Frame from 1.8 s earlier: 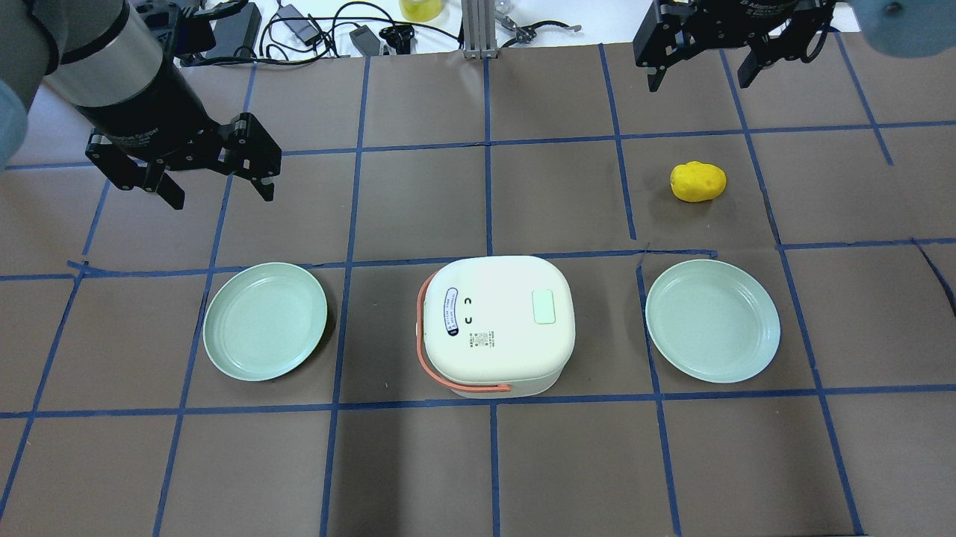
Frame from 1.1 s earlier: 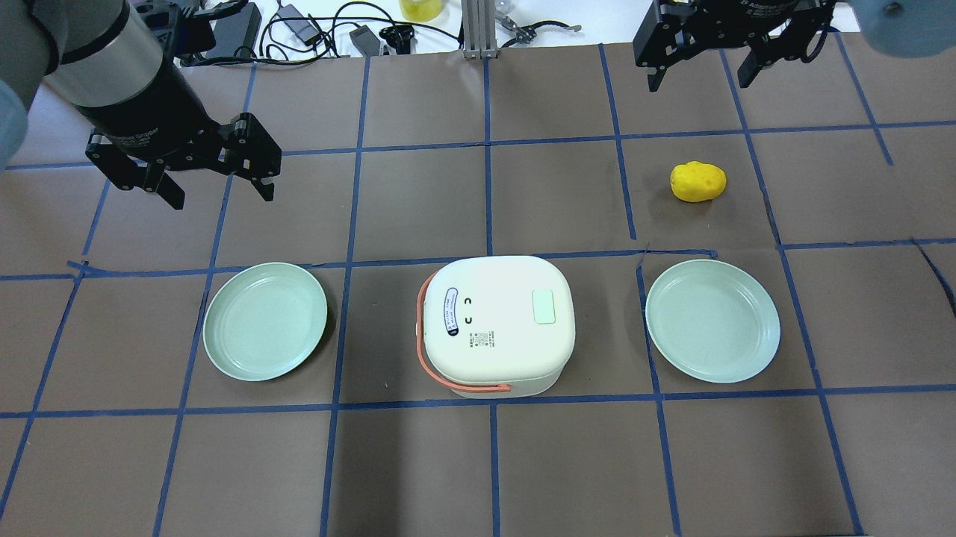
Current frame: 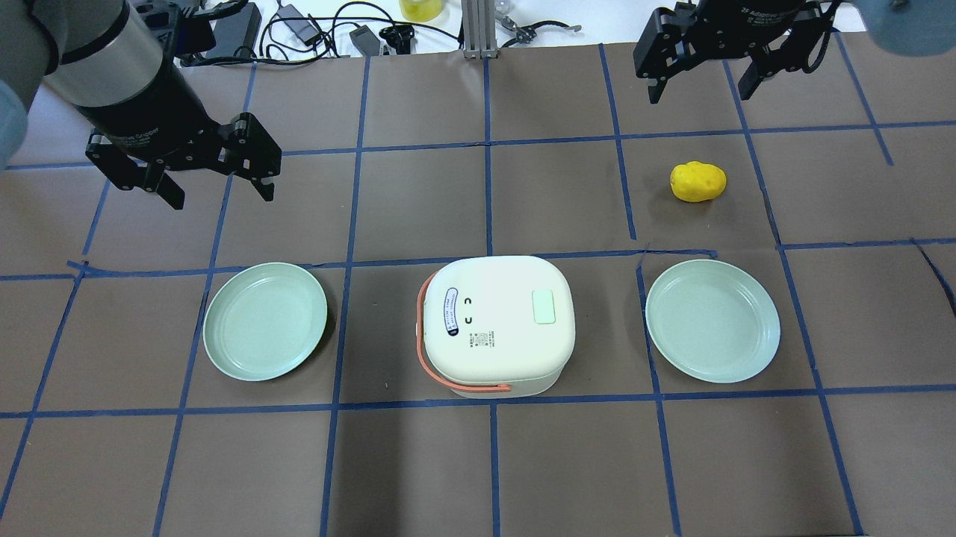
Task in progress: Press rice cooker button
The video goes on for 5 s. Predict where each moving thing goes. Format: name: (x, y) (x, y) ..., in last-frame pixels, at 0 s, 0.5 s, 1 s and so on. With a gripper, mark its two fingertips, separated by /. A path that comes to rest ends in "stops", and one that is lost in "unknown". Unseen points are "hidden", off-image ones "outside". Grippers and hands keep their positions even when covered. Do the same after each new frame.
white rice cooker lid: (499, 318) (499, 318) (499, 318) (499, 318) (499, 318) (499, 318) (499, 318) (499, 318) (499, 318) (492, 304) (423, 288)
robot's right gripper: (656, 96)/(740, 93) (649, 111)/(729, 107) (600, 190)/(650, 185) (573, 274)/(573, 274) (553, 300)/(553, 300) (550, 307)/(550, 307) (547, 306)/(547, 306) (547, 309)/(547, 309) (545, 304)/(551, 303) (533, 241)/(599, 231) (616, 128)/(697, 121)

